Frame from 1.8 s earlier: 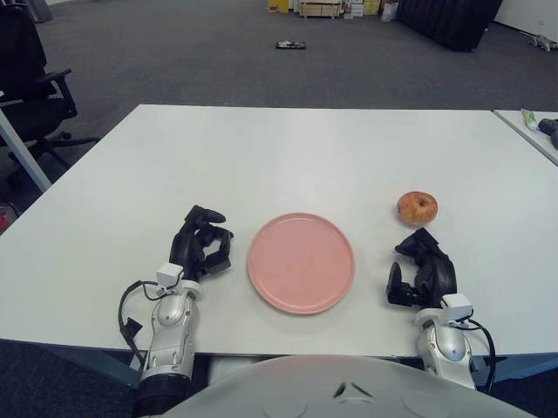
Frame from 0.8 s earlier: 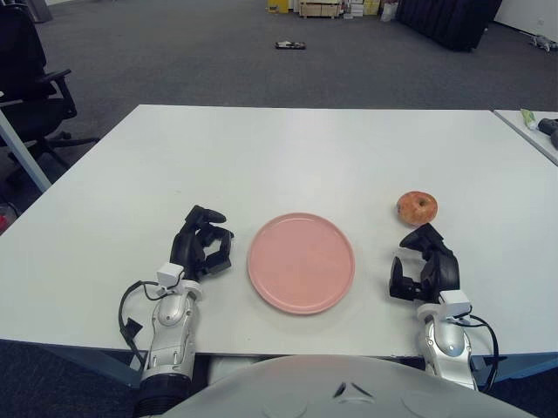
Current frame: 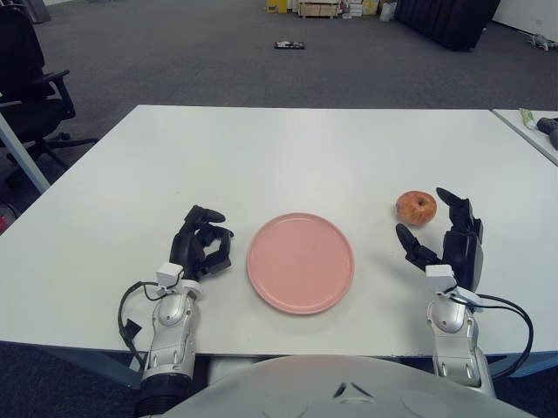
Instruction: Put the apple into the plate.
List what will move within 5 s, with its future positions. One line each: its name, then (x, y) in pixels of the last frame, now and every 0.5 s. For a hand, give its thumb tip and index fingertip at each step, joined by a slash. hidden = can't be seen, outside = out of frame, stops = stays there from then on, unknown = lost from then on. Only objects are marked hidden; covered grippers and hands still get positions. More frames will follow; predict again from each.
red apple: (417, 209) (417, 209) (417, 209) (417, 208) (418, 201) (414, 196) (400, 190) (385, 183) (392, 179) (397, 184) (397, 186)
right robot hand: (398, 226)/(438, 189) (391, 199)/(459, 150) (390, 195)/(454, 151) (389, 191)/(449, 153) (387, 194)/(443, 161) (389, 203)/(444, 174) (388, 204)/(438, 180) (391, 201)/(438, 183) (396, 200)/(434, 186) (384, 196)/(426, 173) (371, 184)/(417, 149)

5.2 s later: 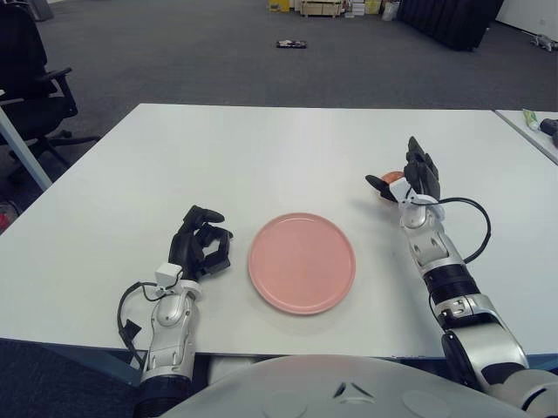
red apple: (396, 186) (391, 182) (386, 179) (386, 179) (386, 179) (388, 179) (391, 180) (390, 182) (393, 179) (393, 173) (393, 164)
right robot hand: (366, 177)/(412, 138) (361, 173)/(403, 131) (357, 182)/(392, 141) (360, 186)/(396, 147) (363, 191)/(399, 154) (365, 190)/(405, 156) (373, 191)/(405, 165) (373, 192)/(401, 166) (378, 190)/(403, 163) (376, 184)/(403, 158) (375, 174)/(404, 149)

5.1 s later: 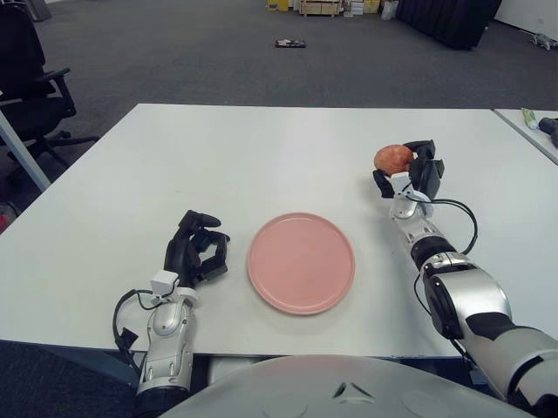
red apple: (393, 161) (385, 151) (350, 173) (323, 211) (297, 249) (297, 256) (297, 263) (296, 259) (298, 251) (303, 242) (305, 247)
right robot hand: (375, 172)/(404, 145) (365, 164)/(394, 132) (337, 195)/(352, 147) (319, 237)/(317, 185) (302, 280)/(282, 224) (303, 286)/(281, 232) (303, 293)/(280, 239) (302, 289)/(281, 233) (300, 283)/(282, 221) (301, 275)/(288, 201) (318, 262)/(313, 182)

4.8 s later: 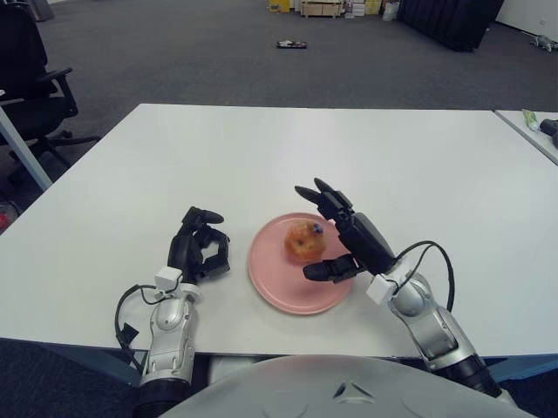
red apple: (305, 241) (305, 257) (305, 272) (304, 285) stops
right robot hand: (305, 271)/(296, 188) (338, 248)/(339, 173) (371, 226)/(382, 158) (400, 208)/(417, 151) (414, 209)/(420, 176) (405, 218)/(408, 202) (389, 229)/(393, 222) (385, 235)/(388, 229) stops

